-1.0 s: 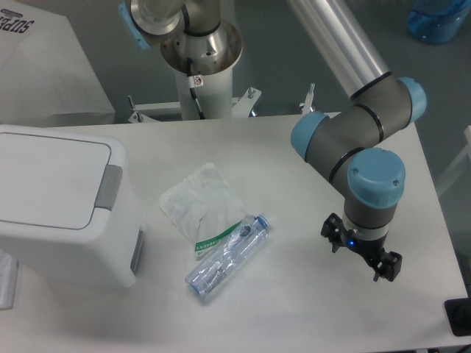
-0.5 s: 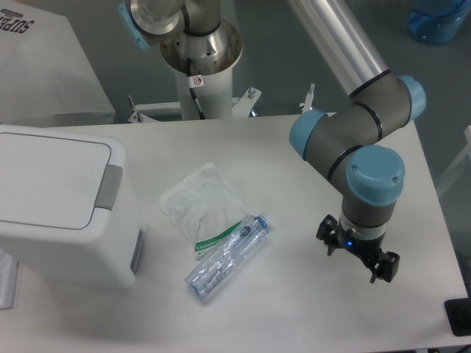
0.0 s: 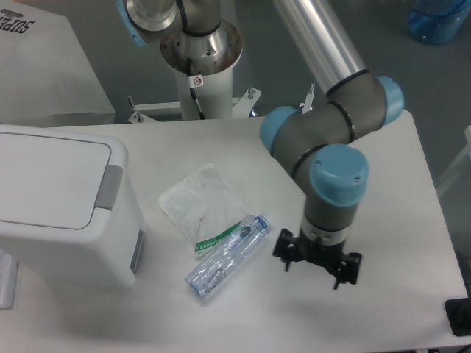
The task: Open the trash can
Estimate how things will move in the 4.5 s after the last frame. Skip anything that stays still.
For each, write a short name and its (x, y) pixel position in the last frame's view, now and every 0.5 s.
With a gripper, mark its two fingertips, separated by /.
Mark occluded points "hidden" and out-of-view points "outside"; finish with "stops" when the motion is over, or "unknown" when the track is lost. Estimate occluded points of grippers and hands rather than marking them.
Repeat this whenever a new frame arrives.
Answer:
gripper: (342, 288)/(297, 271) (267, 271)/(219, 258) (212, 246)/(158, 227) (180, 206)/(126, 184) (164, 209)/(113, 186) (166, 217)/(116, 195) (166, 216)/(116, 194) (200, 216)/(147, 196) (300, 252)/(245, 241) (357, 278)/(305, 267)

